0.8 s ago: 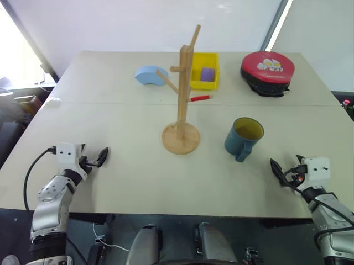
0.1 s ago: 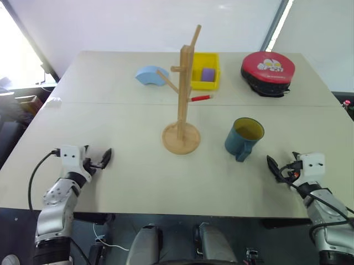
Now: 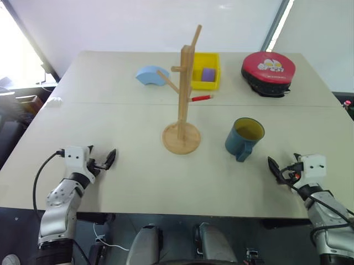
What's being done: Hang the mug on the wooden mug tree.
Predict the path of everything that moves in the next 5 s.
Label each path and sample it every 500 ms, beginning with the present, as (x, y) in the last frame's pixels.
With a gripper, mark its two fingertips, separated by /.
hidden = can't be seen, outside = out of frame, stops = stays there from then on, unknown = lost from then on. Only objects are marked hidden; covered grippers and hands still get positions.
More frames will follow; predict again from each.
teal mug with yellow interior: (244, 139) (244, 139) (246, 138) (252, 138) (253, 138) (249, 142) (244, 146) (211, 137) (199, 121) (194, 114) (191, 118)
left gripper: (93, 145)/(116, 149) (140, 152)/(154, 169) (165, 156)/(176, 180) (169, 155)/(181, 180) (173, 154)/(185, 179) (171, 152)/(184, 176) (169, 150)/(181, 173) (151, 137)/(165, 158) (144, 129)/(157, 149) (146, 122)/(158, 144) (145, 119)/(158, 141)
right gripper: (268, 156)/(294, 153) (244, 165)/(254, 163) (238, 161)/(240, 159) (261, 153)/(263, 151) (262, 154)/(278, 153) (260, 152)/(273, 150) (259, 147)/(263, 145) (228, 127)/(231, 124) (217, 107)/(220, 103) (208, 98)/(211, 95) (202, 99)/(209, 86)

